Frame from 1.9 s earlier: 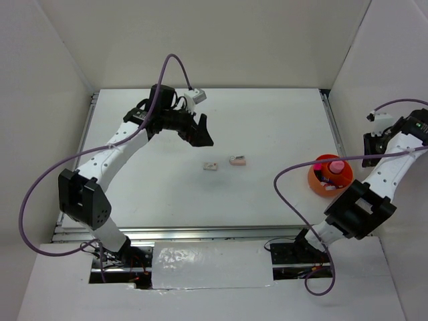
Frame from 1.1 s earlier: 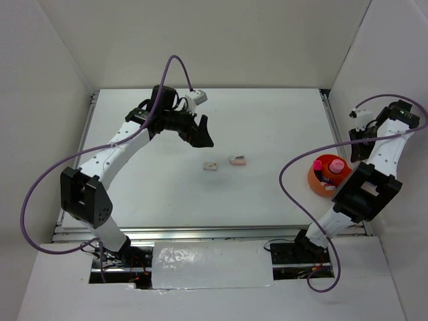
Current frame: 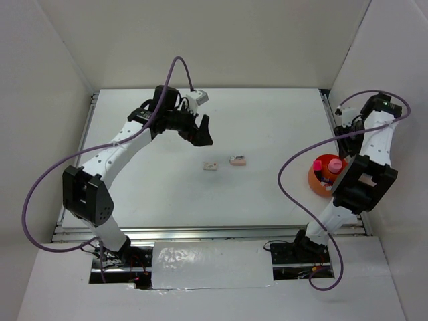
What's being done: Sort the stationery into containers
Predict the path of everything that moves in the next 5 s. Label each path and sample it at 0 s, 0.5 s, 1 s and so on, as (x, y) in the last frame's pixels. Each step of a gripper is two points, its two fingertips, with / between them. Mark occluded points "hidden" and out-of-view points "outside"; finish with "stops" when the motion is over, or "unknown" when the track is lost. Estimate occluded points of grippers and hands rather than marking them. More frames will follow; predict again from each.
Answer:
small white staple box: (211, 167) (211, 167) (211, 167) (211, 167) hidden hidden hidden hidden (247, 162) (293, 134) hidden
robot's left gripper: (200, 132)/(213, 143) (208, 153)/(216, 165) (202, 158)/(208, 170) (204, 163)/(207, 174) (209, 159)/(212, 175) (211, 165)/(212, 174) (215, 163)/(216, 170) (238, 155)/(240, 163) (241, 158)/(243, 167) (225, 140)/(235, 159) (227, 145)/(234, 162)
robot's right gripper: (340, 158)/(349, 156) (317, 129)/(325, 126) (309, 130)/(317, 128) (302, 130)/(310, 128) (293, 134)/(303, 132) (291, 136)/(300, 134) (277, 150)/(284, 153) (247, 158)/(252, 161) (247, 159)/(247, 160) (292, 132)/(293, 132) (346, 133)/(347, 132)

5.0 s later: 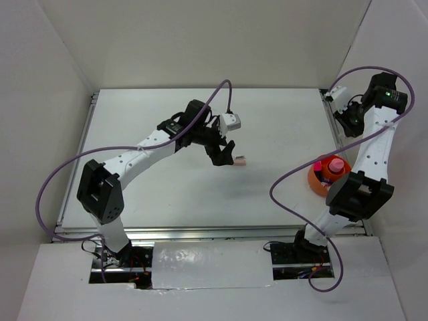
small white staple box: hidden hidden hidden (330, 156) (330, 156) (327, 158) (323, 160) (322, 160) (322, 160) (322, 160) hidden
pink mini stapler: (237, 160) (237, 160) (237, 160) (237, 160) (237, 160) (237, 160) (237, 160) (237, 160) (238, 161) (241, 163) (248, 163)
robot's left gripper: (226, 145)/(233, 162) (224, 144)/(229, 160) (223, 144)/(228, 159) (222, 143)/(227, 158) (221, 143)/(226, 157) (221, 143)/(226, 157) (222, 139)/(230, 153) (236, 149)/(242, 156) (235, 153)/(239, 158) (240, 159)/(241, 159) (249, 158)/(249, 157)
robot's right gripper: (347, 134)/(348, 132) (337, 136)/(338, 134) (332, 148)/(332, 146) (331, 154)/(330, 152) (331, 152)/(330, 150) (331, 154)/(330, 148) (325, 129)/(326, 124) (298, 124)/(303, 119) (297, 125)/(302, 121) (284, 135)/(289, 131) (259, 161)/(260, 149)

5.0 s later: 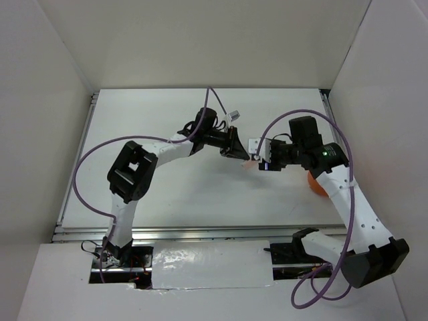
pink mini stapler: (249, 163) hidden hidden hidden hidden hidden hidden hidden (330, 154) (330, 156) (326, 159)
robot's left gripper: (249, 159)/(250, 158) (252, 167)/(252, 166) (252, 166)/(253, 166) (252, 167)/(253, 166) (239, 159)/(249, 154) (234, 150)/(245, 150) (234, 150)/(245, 150) (234, 149)/(245, 149) stops
robot's right gripper: (258, 163)/(259, 151) (254, 176)/(250, 164) (257, 178)/(252, 167) (256, 172)/(254, 168) (275, 162)/(274, 158) (328, 146)/(327, 142) (336, 152)/(335, 148) (339, 153)/(338, 149) (336, 152)/(335, 149) (336, 154)/(335, 150) (337, 157)/(334, 149)

